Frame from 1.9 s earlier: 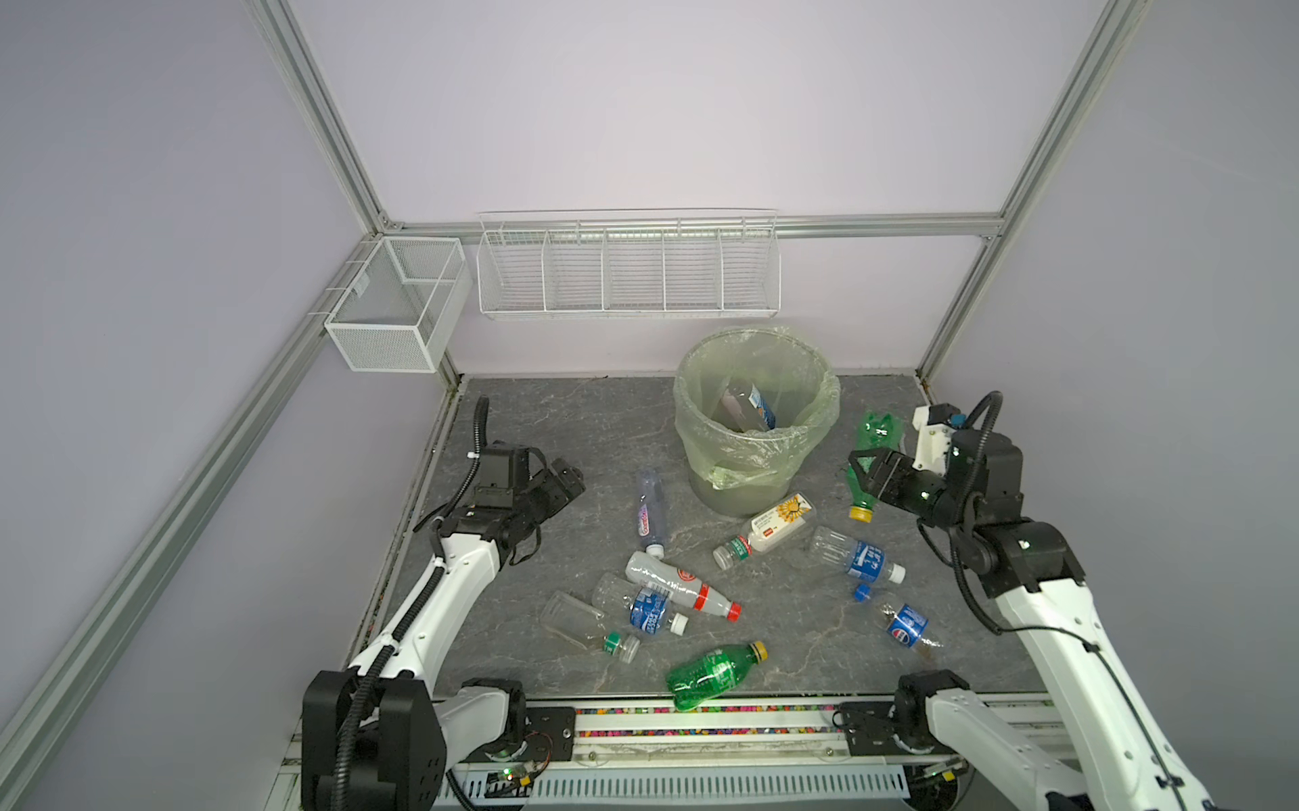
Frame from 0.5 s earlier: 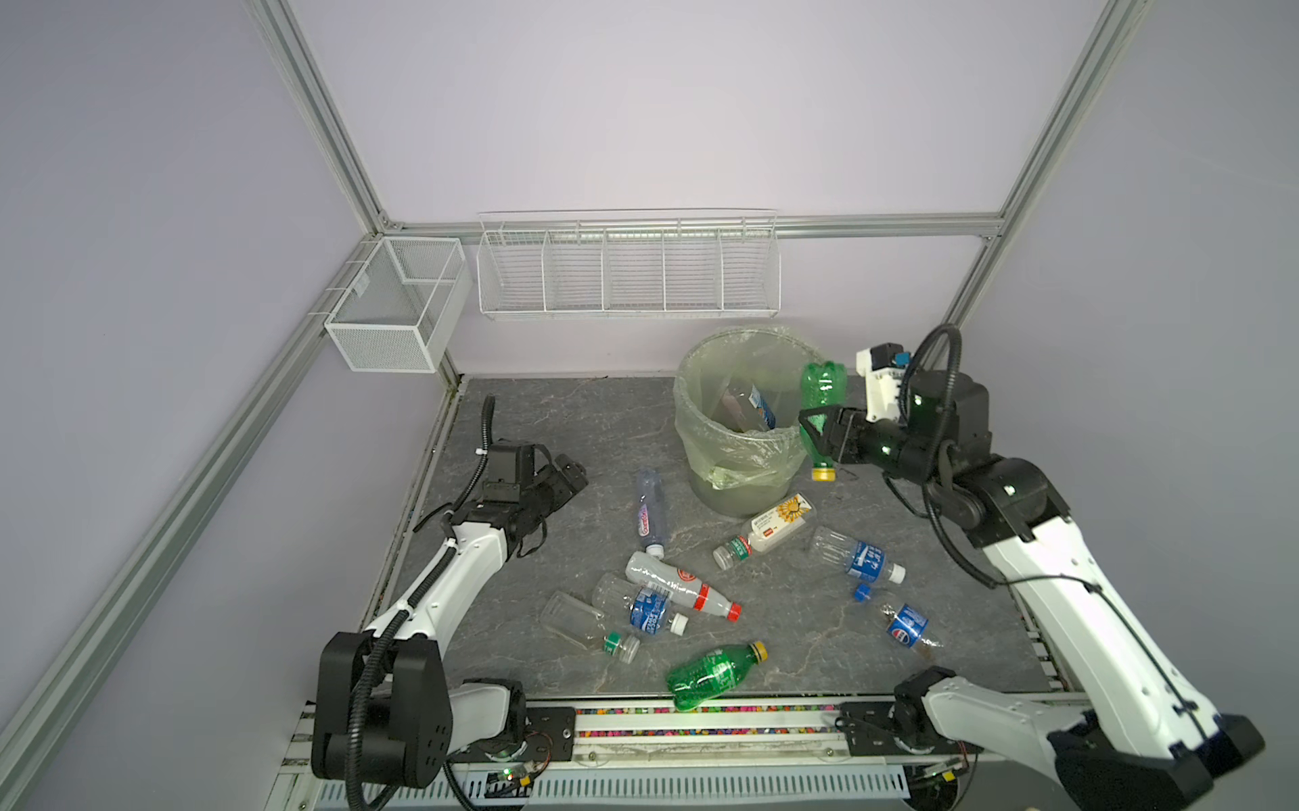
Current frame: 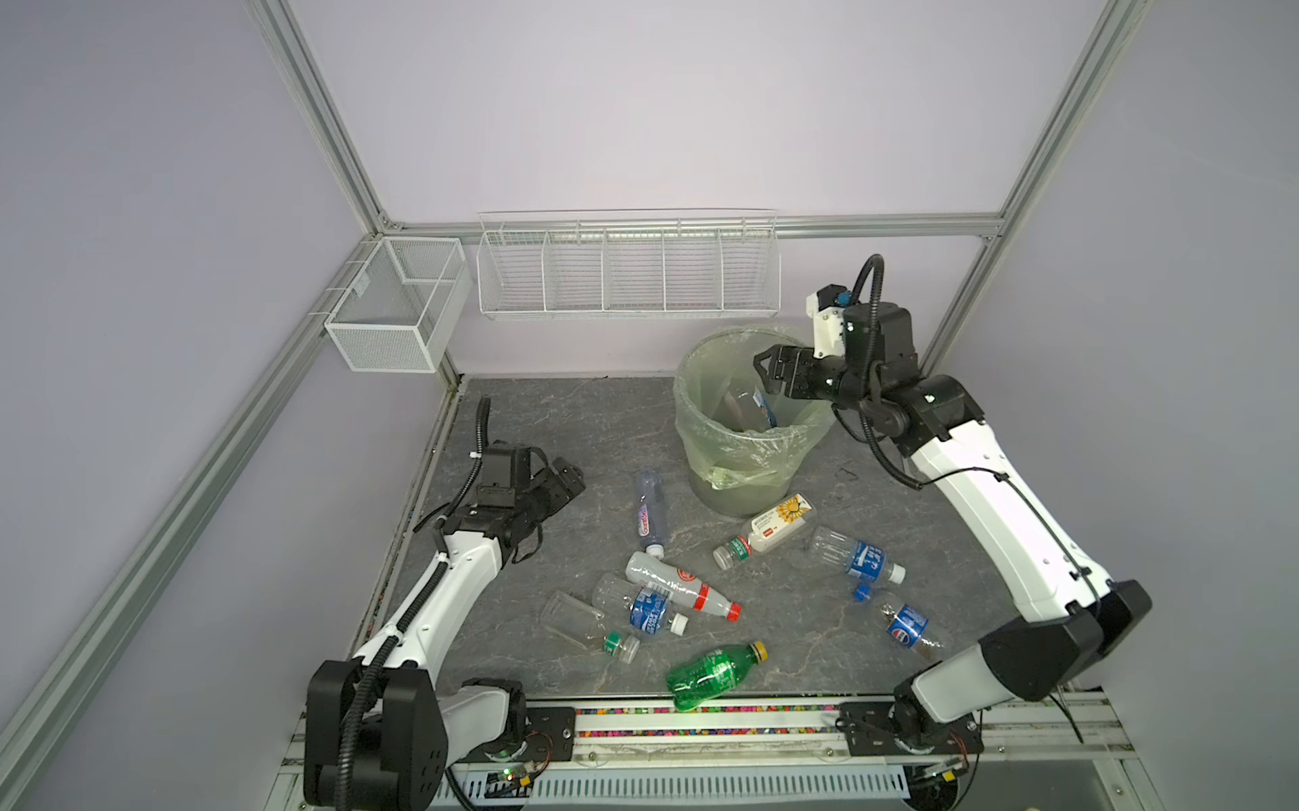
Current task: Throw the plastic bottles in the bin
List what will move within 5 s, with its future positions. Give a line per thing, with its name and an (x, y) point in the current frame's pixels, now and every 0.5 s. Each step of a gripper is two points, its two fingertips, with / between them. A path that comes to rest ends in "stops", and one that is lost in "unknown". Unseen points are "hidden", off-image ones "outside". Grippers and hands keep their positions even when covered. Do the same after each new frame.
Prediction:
robot's left gripper: (541, 505)/(579, 473) (534, 508)/(573, 475) (529, 529)/(566, 492) (521, 559)/(561, 518) (528, 585)/(570, 541) (541, 617)/(584, 570) (552, 639)/(595, 593) (552, 655)/(590, 609) (546, 645)/(579, 602) (547, 635)/(578, 598) (540, 623)/(563, 595)
robot's right gripper: (756, 360)/(799, 362) (785, 410)/(831, 409) (809, 456)/(854, 458) (810, 476)/(856, 479) (811, 482)/(857, 485) (816, 484)/(862, 487) (819, 490)/(866, 492) (818, 495)/(865, 496) stops

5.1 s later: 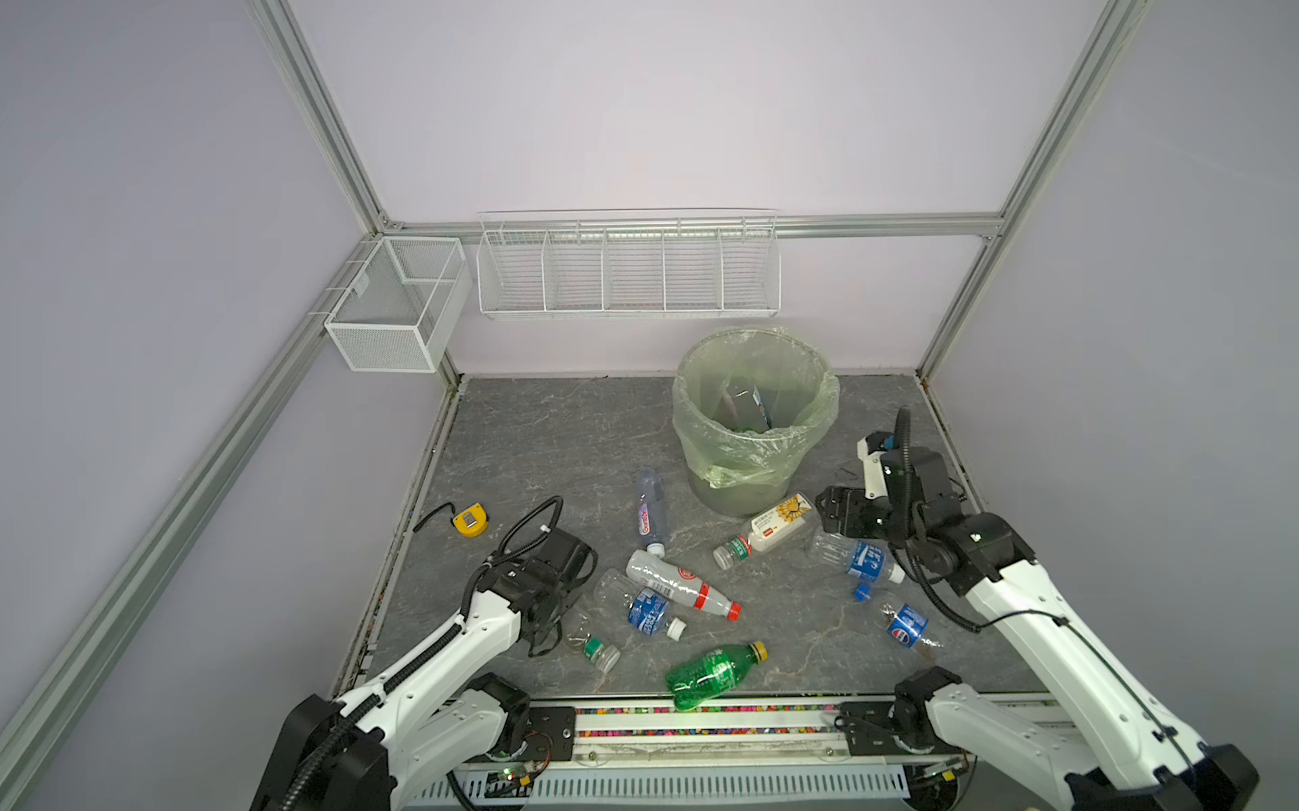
clear bottle with green label: (574, 633) (556, 584) (555, 524) (574, 459) (616, 397) (656, 374) (695, 359) (718, 351) hidden hidden hidden
robot's left gripper: (538, 621)/(560, 594) (518, 575)/(536, 547) (519, 517)/(536, 492) (540, 445)/(557, 424) (589, 372)/(608, 354) (624, 349)/(644, 335) (631, 366)/(651, 353) (709, 324)/(753, 301) (671, 306)/(717, 282) (625, 353)/(667, 328) (600, 383)/(641, 357)
robot's right gripper: (817, 500)/(864, 503) (816, 502)/(863, 505) (812, 498)/(858, 503) (807, 495)/(852, 504) (815, 500)/(860, 509) (819, 501)/(865, 511) (821, 503)/(867, 513) (827, 502)/(874, 512) (835, 509)/(883, 519) (838, 519)/(887, 529) (842, 528)/(892, 535)

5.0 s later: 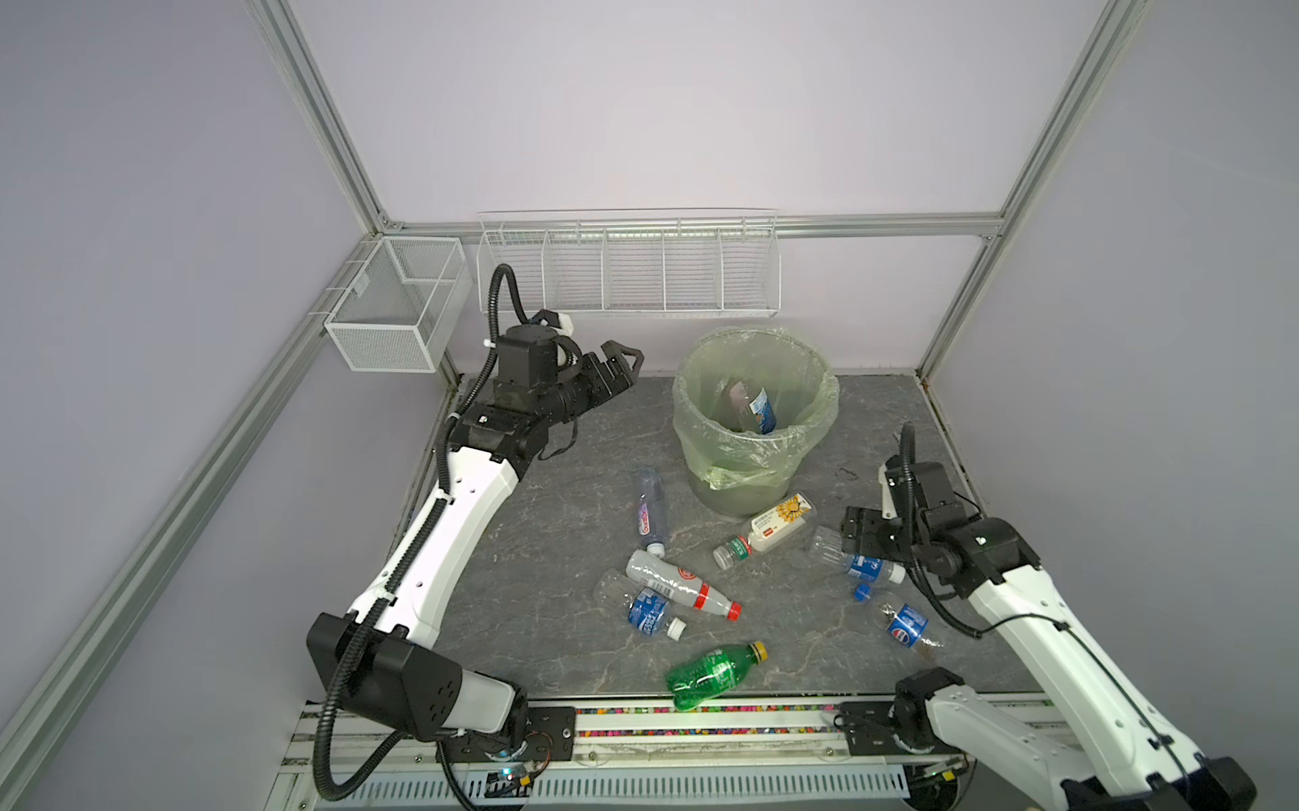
blue-label bottle with white cap: (854, 556) (854, 556) (854, 556) (853, 557) (852, 554) (856, 549) (859, 547) (863, 545) (873, 543) (876, 523) (877, 511)
robot's left gripper: (600, 383)/(641, 357) (582, 419)/(619, 391) (567, 428)/(603, 399) (562, 430)/(599, 400) (561, 431)/(597, 402) (559, 437)/(595, 409) (553, 438)/(590, 409) (551, 438)/(588, 409) (547, 442)/(585, 413) (541, 454)/(579, 424) (527, 470)/(565, 439)
robot's right gripper: (842, 528)/(892, 535) (837, 545)/(886, 550) (830, 546)/(878, 548) (826, 552)/(873, 549) (824, 547)/(870, 542) (820, 531)/(865, 525) (819, 528)/(865, 524) (833, 533)/(878, 532) (853, 529)/(886, 531) (860, 510)/(888, 514) (863, 488)/(891, 493)

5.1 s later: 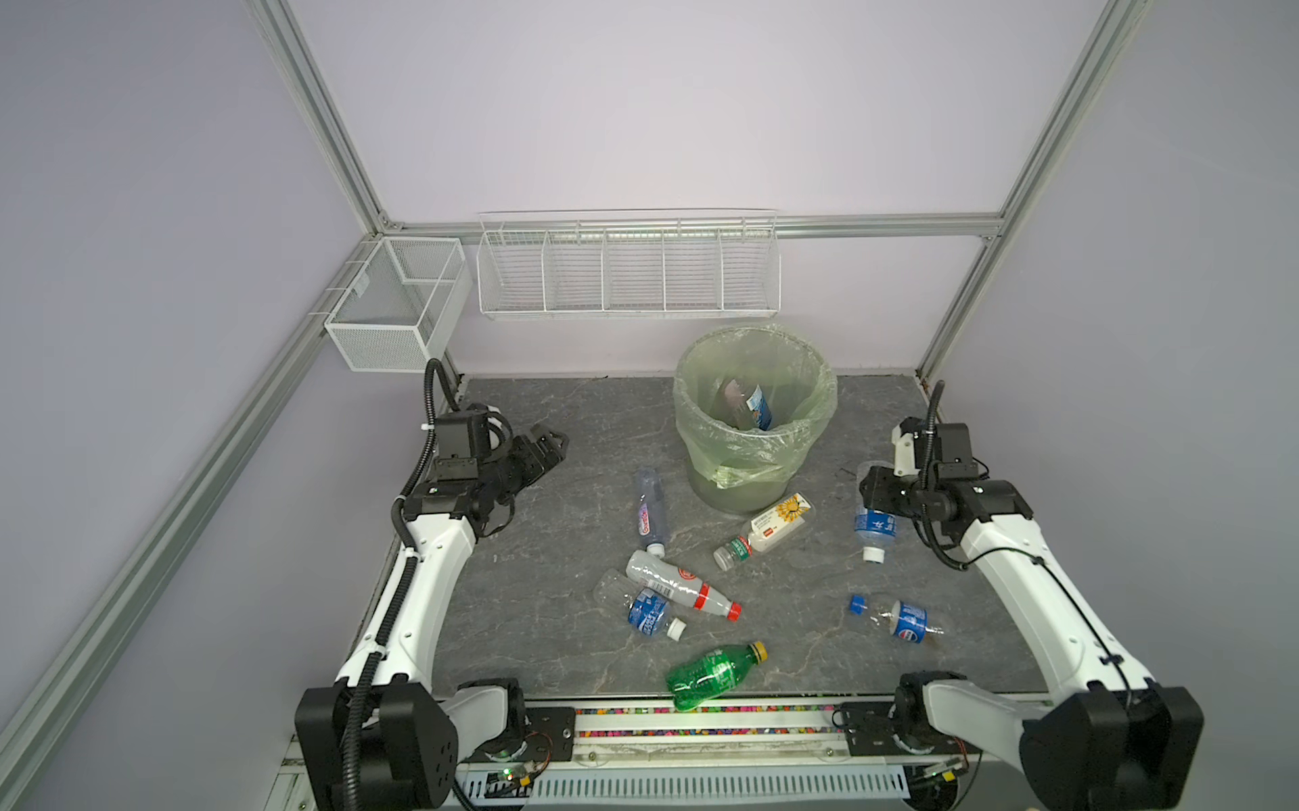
blue-label bottle with white cap: (877, 509) (873, 501) (865, 481) (849, 453) (835, 419) (781, 367) hidden hidden hidden hidden hidden
robot's right gripper: (862, 486)/(889, 492) (860, 476)/(886, 482) (853, 455)/(875, 460) (831, 431)/(852, 431) (832, 394)/(853, 395) (765, 321)/(802, 334) (800, 353)/(844, 363) (833, 412)/(882, 424) (869, 452)/(922, 475) (898, 486)/(949, 519) (921, 511)/(968, 553)

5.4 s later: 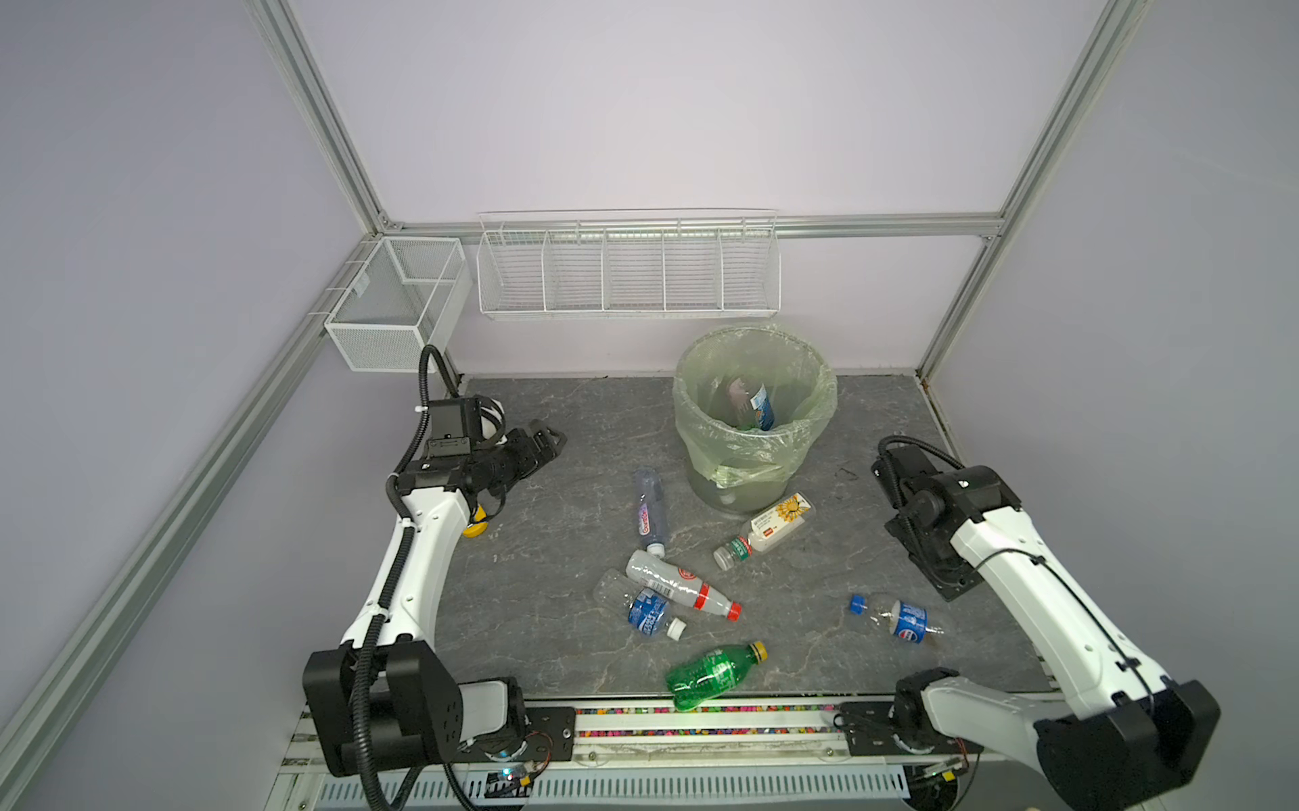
blue-label bottle with blue cap: (905, 620) (905, 620) (905, 620) (905, 620) (905, 620) (905, 616) (903, 608) (890, 577) (889, 552) (891, 530) (886, 501)
robot's right gripper: (917, 538)/(957, 584) (920, 560)/(951, 611) (897, 577)/(926, 624) (880, 583)/(907, 627) (885, 592)/(911, 638) (885, 592)/(909, 639) (887, 594)/(904, 629) (871, 570)/(891, 592) (869, 546)/(889, 566) (874, 524)/(896, 540) (869, 492)/(892, 505)

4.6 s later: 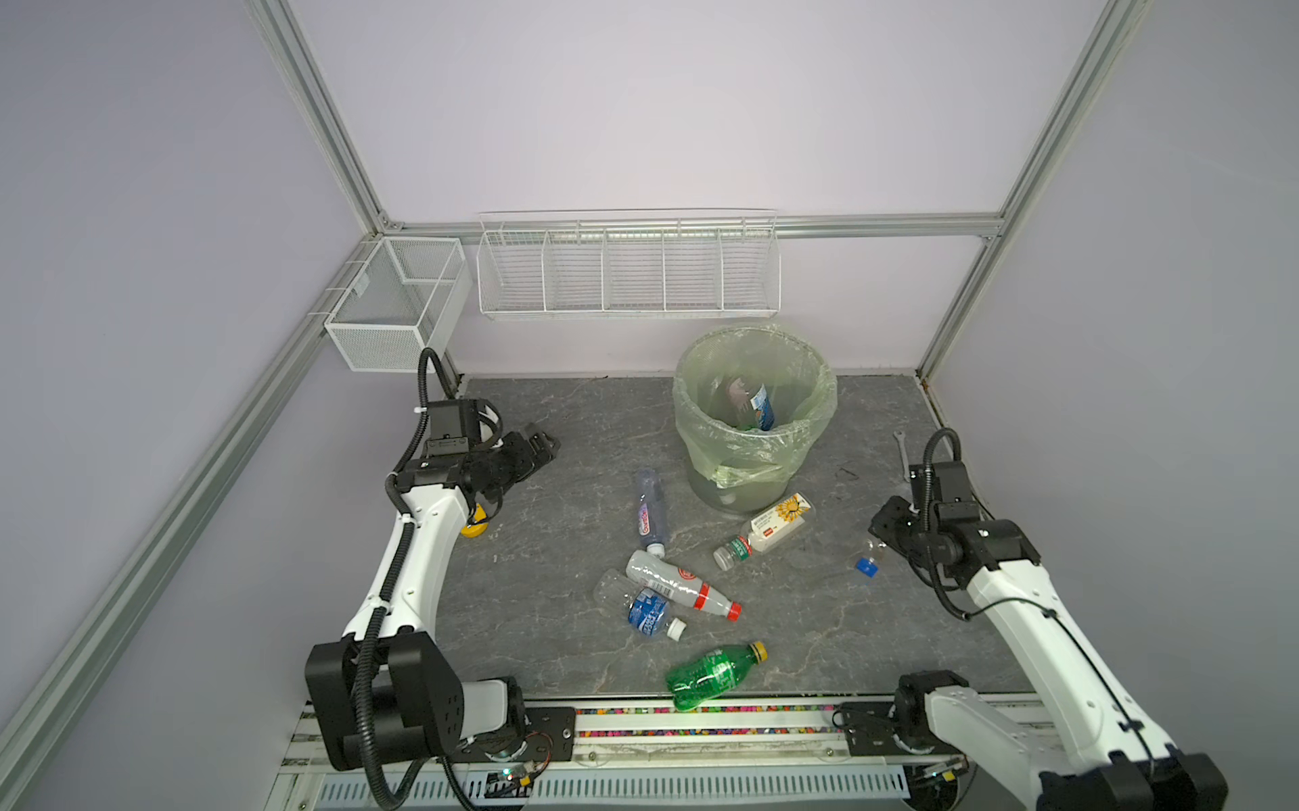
blue-label bottle with blue cap: (891, 525) (885, 495) (879, 460) (880, 467) (861, 451) (800, 357) (739, 405) stops
robot's left gripper: (518, 473)/(558, 443) (529, 484)/(563, 449) (556, 486)/(588, 450) (569, 489)/(603, 456) (557, 495)/(597, 466) (555, 497)/(596, 469) (551, 487)/(592, 459) (554, 497)/(593, 468) (557, 521)/(594, 488) (557, 538)/(597, 504) (556, 546)/(596, 511)
robot's right gripper: (875, 518)/(898, 535) (865, 487)/(887, 499) (856, 453)/(878, 462) (848, 447)/(870, 454) (836, 450)/(859, 456) (774, 345)/(807, 357) (793, 354)/(838, 365) (810, 416)/(855, 424) (811, 460)/(855, 467) (815, 501)/(861, 511) (806, 525)/(846, 547)

